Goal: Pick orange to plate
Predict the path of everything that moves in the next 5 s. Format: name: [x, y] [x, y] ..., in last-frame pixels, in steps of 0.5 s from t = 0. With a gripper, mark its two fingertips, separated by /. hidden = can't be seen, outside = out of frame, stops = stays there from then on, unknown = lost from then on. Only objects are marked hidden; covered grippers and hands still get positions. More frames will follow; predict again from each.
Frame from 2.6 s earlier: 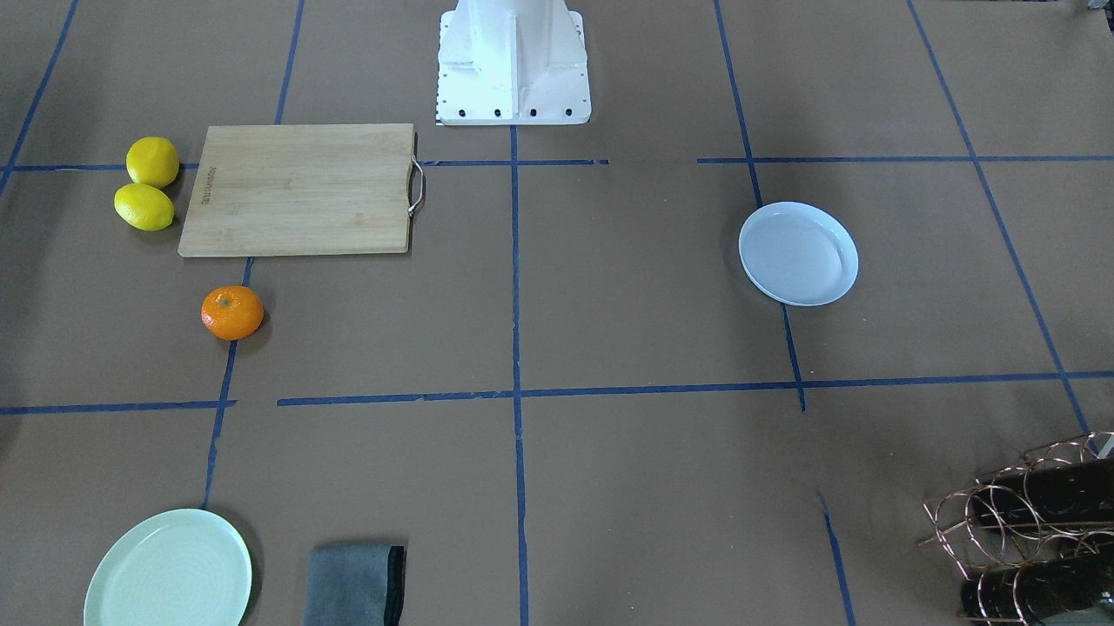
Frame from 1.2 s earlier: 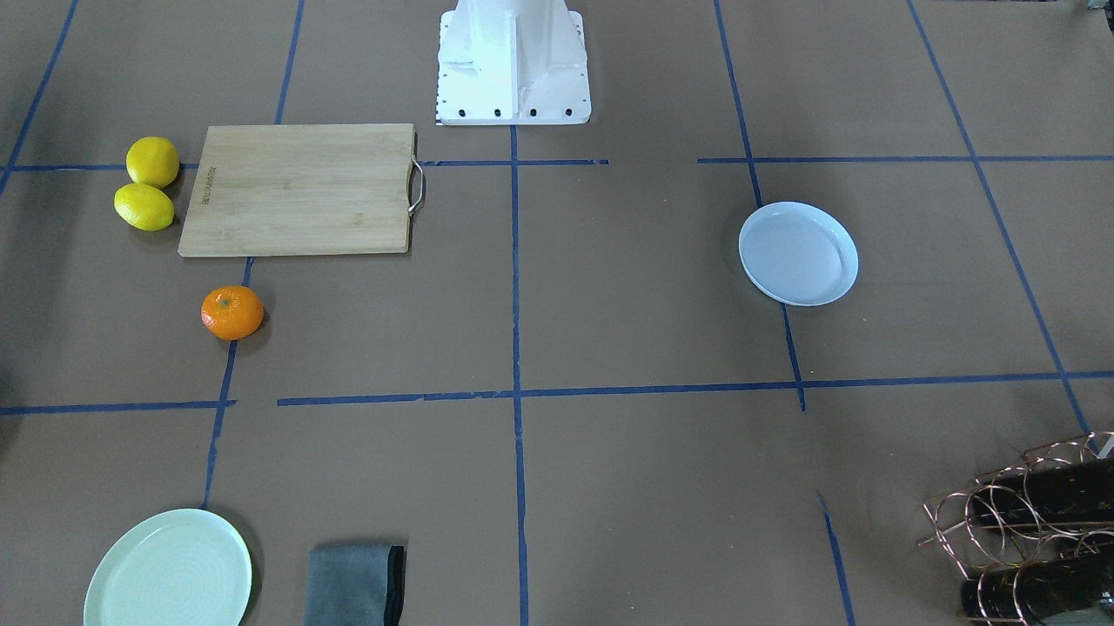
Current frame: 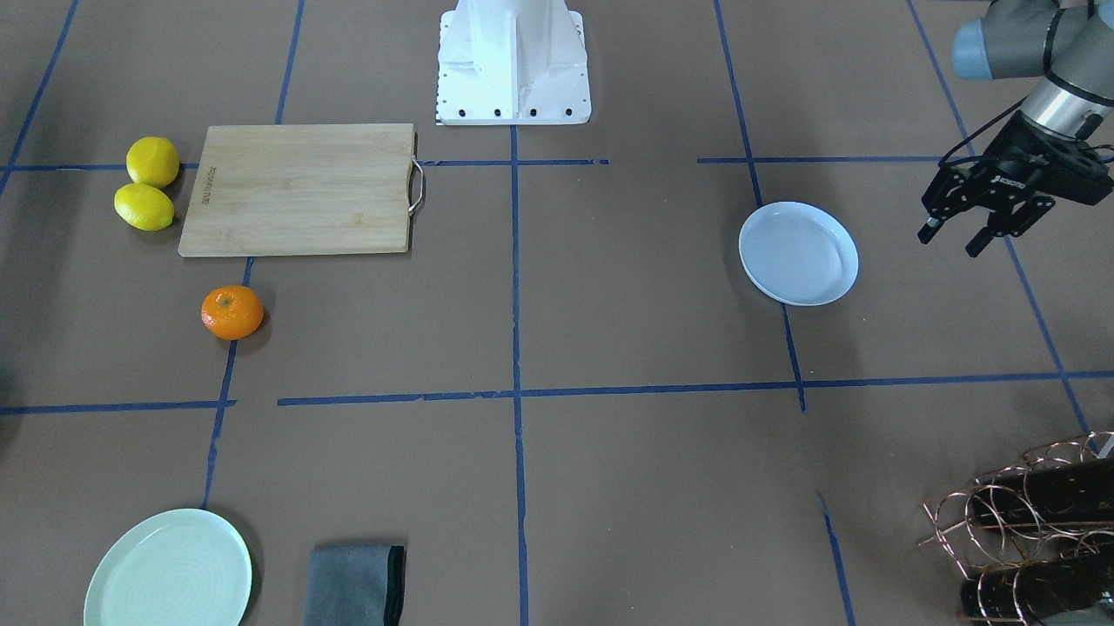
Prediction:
pale blue plate: [797, 254] [797, 254] [797, 254] [797, 254] [792, 255] [736, 272] [648, 298] [561, 324] [522, 335] stops
robot's left gripper: [980, 258]/[929, 243] [889, 258]/[858, 254] [871, 262]/[844, 260] [865, 265]/[849, 264] [855, 264]/[855, 264] [825, 258]/[824, 258] [699, 302]/[698, 301] [601, 327]/[600, 327] [583, 337]/[582, 337] [589, 334]/[566, 330] [671, 309]/[609, 292]

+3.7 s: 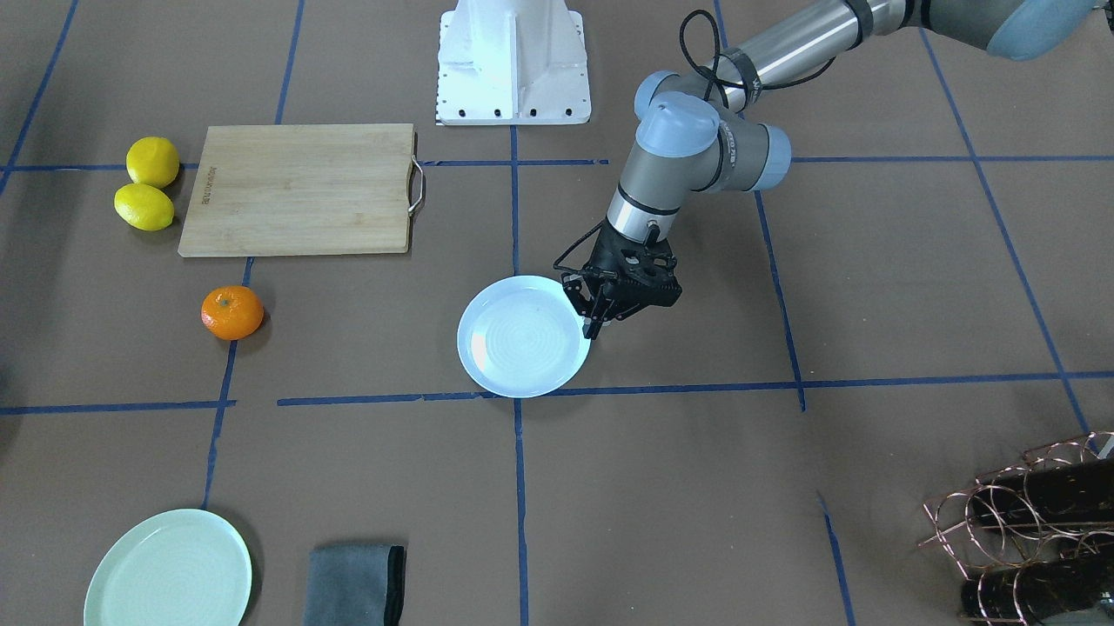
robot's left gripper: [590, 337]/[588, 337] [581, 335]/[578, 335] [604, 329]/[563, 320] [755, 300]/[686, 278] [1067, 293]/[983, 263] outside outside outside outside stops
robot's right gripper: outside outside outside outside outside outside [29, 298]/outside [167, 313]/[93, 329] [262, 315]/[194, 327] stops

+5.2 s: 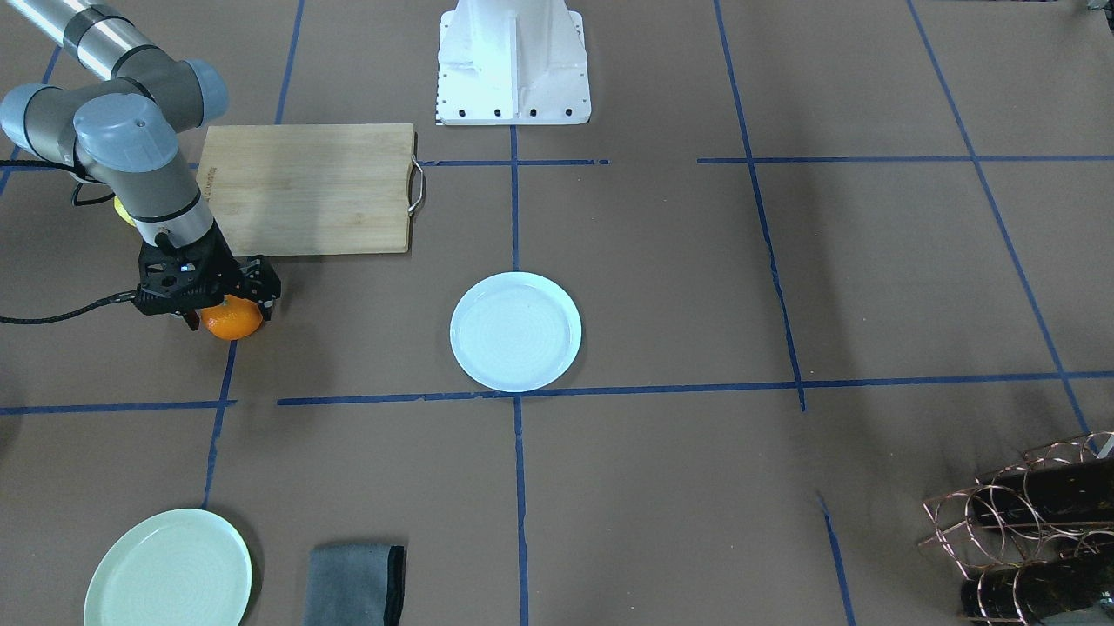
orange: [231, 313] [289, 313] [347, 313] [414, 314] [497, 319] [516, 321] stops
robot's right gripper: [263, 322]/[196, 331] [265, 324]/[201, 332] [291, 323]/[236, 330] [458, 331]/[404, 332] [524, 337]/[472, 334] [544, 341]/[494, 335] [550, 343]/[490, 336] [541, 344]/[472, 341] [340, 320]/[251, 333] outside outside

